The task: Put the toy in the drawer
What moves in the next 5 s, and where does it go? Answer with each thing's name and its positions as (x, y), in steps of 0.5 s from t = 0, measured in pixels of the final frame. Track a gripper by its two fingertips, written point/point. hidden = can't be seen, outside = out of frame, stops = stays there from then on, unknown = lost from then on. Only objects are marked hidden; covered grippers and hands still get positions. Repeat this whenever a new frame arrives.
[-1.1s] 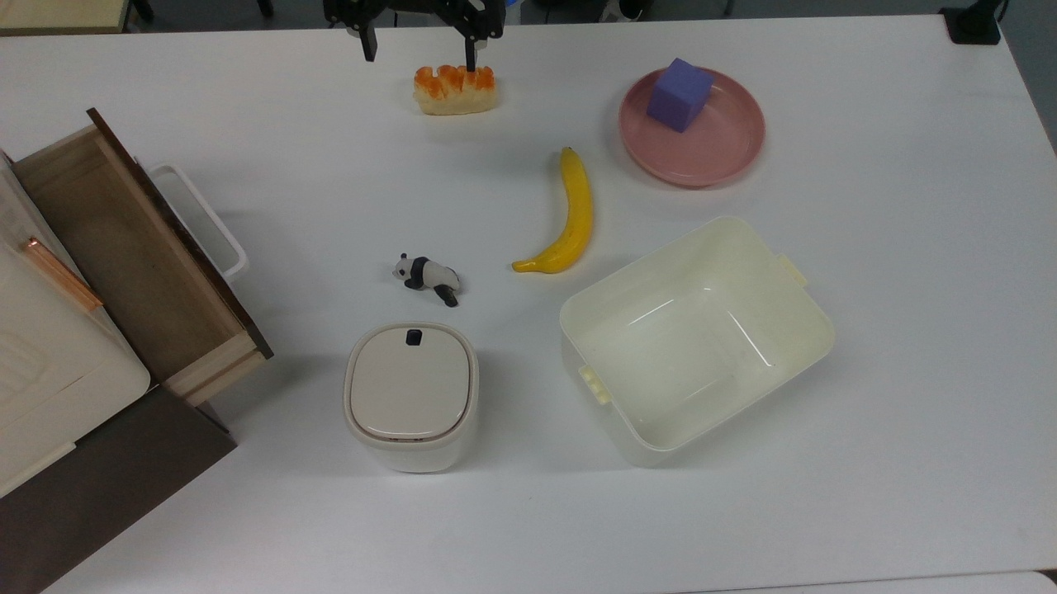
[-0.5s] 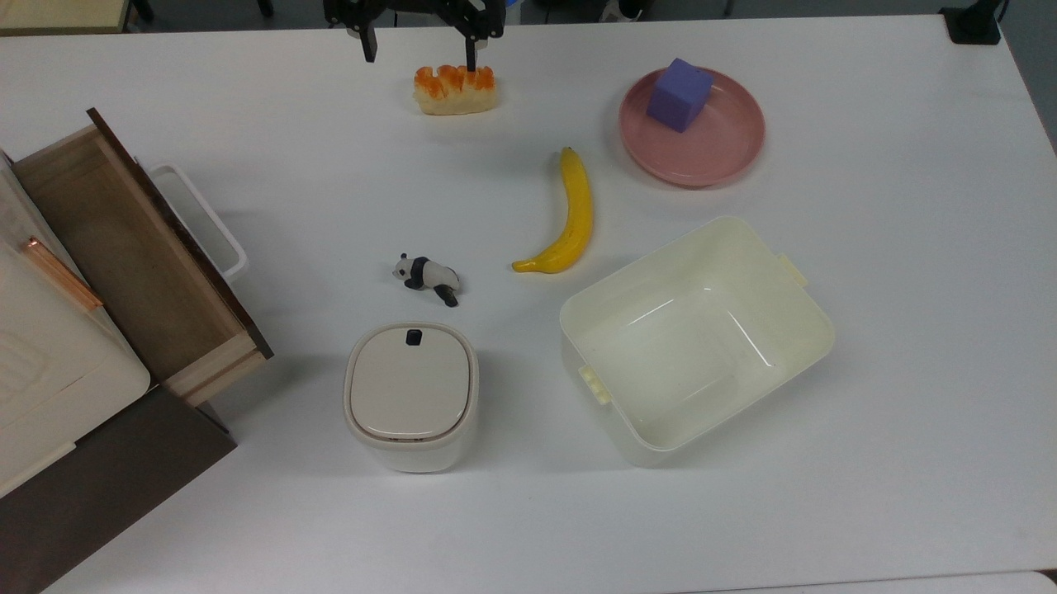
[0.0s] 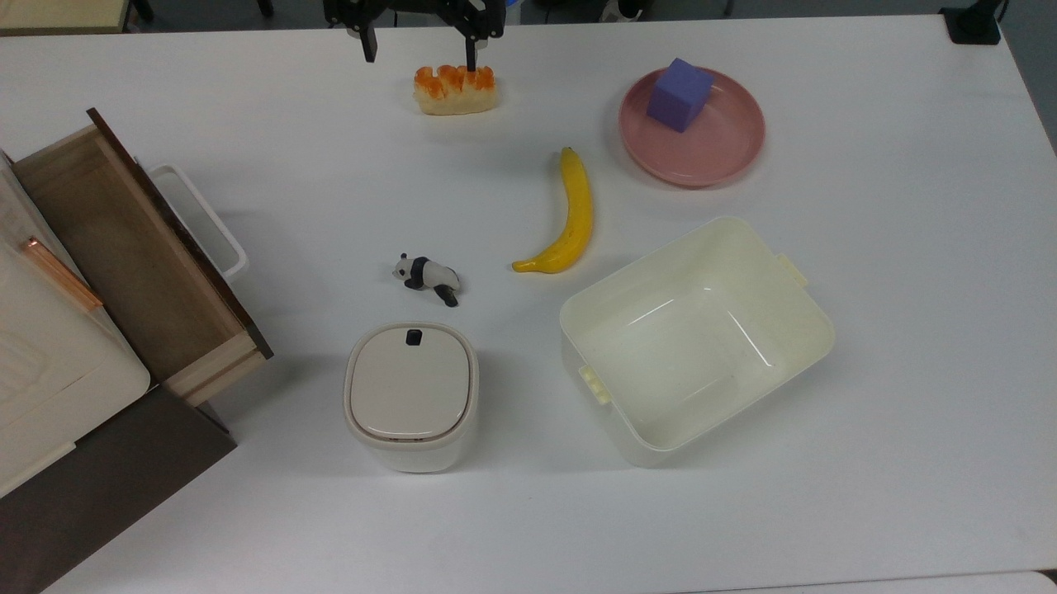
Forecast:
gripper: (375, 56)/(467, 64) (375, 56)/(467, 64) (376, 59)/(467, 66) (376, 59)/(467, 67) (378, 62)/(469, 69) (385, 89)/(473, 93) (406, 141)/(489, 143) (400, 199)/(476, 181) (386, 259)/(444, 218) (381, 292)/(424, 253) (398, 288)/(414, 273)

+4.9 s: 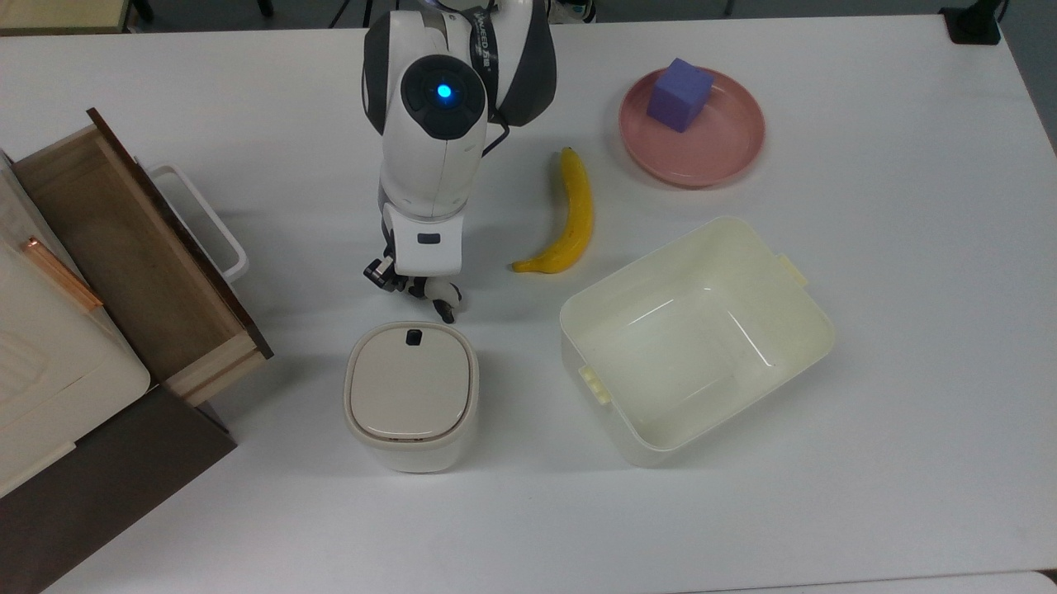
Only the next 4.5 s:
black and white panda toy: (433, 290) (421, 269) (350, 205) (197, 181) (121, 227) (89, 224) stops
gripper: (397, 289)/(414, 272) (388, 265)/(408, 251) (324, 190)/(350, 180) (171, 149)/(204, 146) (59, 190)/(97, 190) (66, 208)/(145, 206) (176, 194)/(252, 189) (278, 170)/(370, 174) (353, 134)/(443, 143) (367, 91)/(457, 105)

